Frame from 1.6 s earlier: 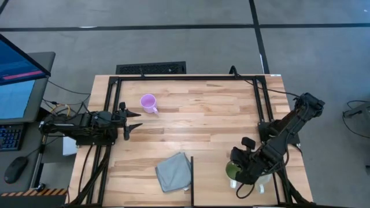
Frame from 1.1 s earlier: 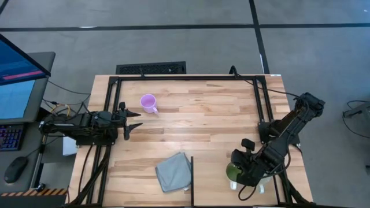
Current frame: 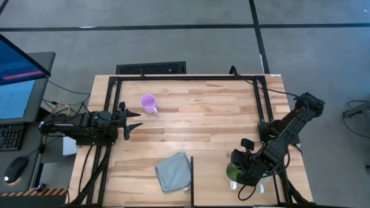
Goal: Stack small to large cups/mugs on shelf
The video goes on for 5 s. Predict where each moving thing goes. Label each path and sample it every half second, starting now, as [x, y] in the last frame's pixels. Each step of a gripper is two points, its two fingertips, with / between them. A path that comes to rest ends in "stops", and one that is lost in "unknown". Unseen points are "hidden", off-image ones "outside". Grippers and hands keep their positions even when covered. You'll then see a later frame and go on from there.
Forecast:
robot's right gripper: [235, 164]/[235, 162] [234, 165]/[234, 163] [233, 166]/[233, 164] [233, 167]/[234, 163] [233, 168]/[234, 162] [233, 171]/[234, 160] [233, 170]/[233, 157] [233, 157]/[233, 145] [228, 122]/[231, 110] [235, 94]/[241, 84] [235, 88]/[241, 78]

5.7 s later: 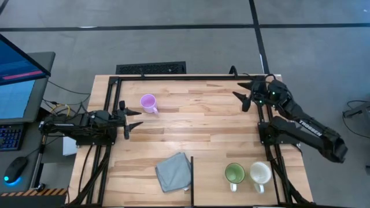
robot's left gripper: [142, 113]/[143, 121] [142, 114]/[143, 122] [141, 110]/[143, 117] [136, 103]/[138, 111] [136, 96]/[138, 105] [139, 84]/[143, 91] [141, 84]/[146, 89] [143, 93]/[148, 97] [144, 96]/[149, 100] [143, 98]/[148, 102] [142, 100]/[147, 103]
robot's right gripper: [233, 92]/[238, 84] [238, 96]/[242, 87] [239, 99]/[243, 89] stops

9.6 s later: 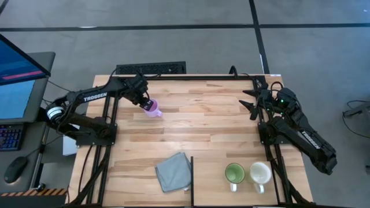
purple mug: [151, 107] [151, 107] [151, 108] [151, 110] [152, 111] [152, 112] [153, 113] [153, 113] [154, 112] [155, 110] [166, 102]
robot's left gripper: [145, 102]/[148, 104] [145, 102]/[148, 104] [145, 104]/[148, 106] [148, 107]/[151, 109] [150, 104]/[152, 106] [149, 106]/[149, 106] [150, 107]/[150, 107] [150, 107]/[151, 107] [151, 106]/[151, 106] [150, 105]/[150, 105] [161, 95]/[161, 95]

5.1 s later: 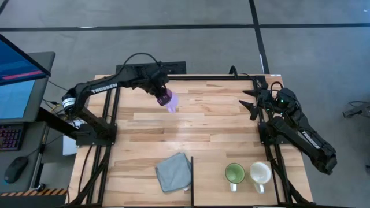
purple mug: [169, 101] [185, 107] [194, 120] [201, 134] [206, 147] [211, 161] [212, 169] [211, 173] [209, 176] stops
robot's left gripper: [164, 93]/[164, 93] [181, 97]/[181, 97] [193, 108]/[193, 108] [199, 123]/[199, 123] [205, 134]/[205, 135] [210, 148]/[210, 148] [210, 159]/[210, 159] [207, 163]/[207, 163] [206, 164]/[206, 164] [205, 166]/[205, 166] [206, 168]/[206, 168]

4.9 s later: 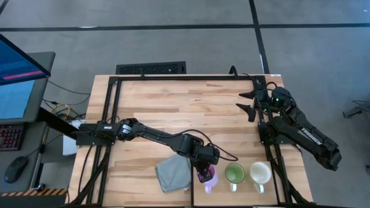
purple mug: [209, 178] [209, 178] [208, 178] [210, 179] [211, 171] [209, 159] [209, 157] [206, 164] [205, 169] [206, 171] [206, 173]
robot's left gripper: [205, 168]/[205, 168] [206, 169]/[206, 169] [205, 168]/[205, 168] [207, 169]/[207, 169] [210, 162]/[210, 162] [206, 141]/[206, 141] [206, 146]/[206, 146] [204, 153]/[204, 153] [203, 159]/[203, 159] [203, 162]/[203, 162] [204, 164]/[204, 164]

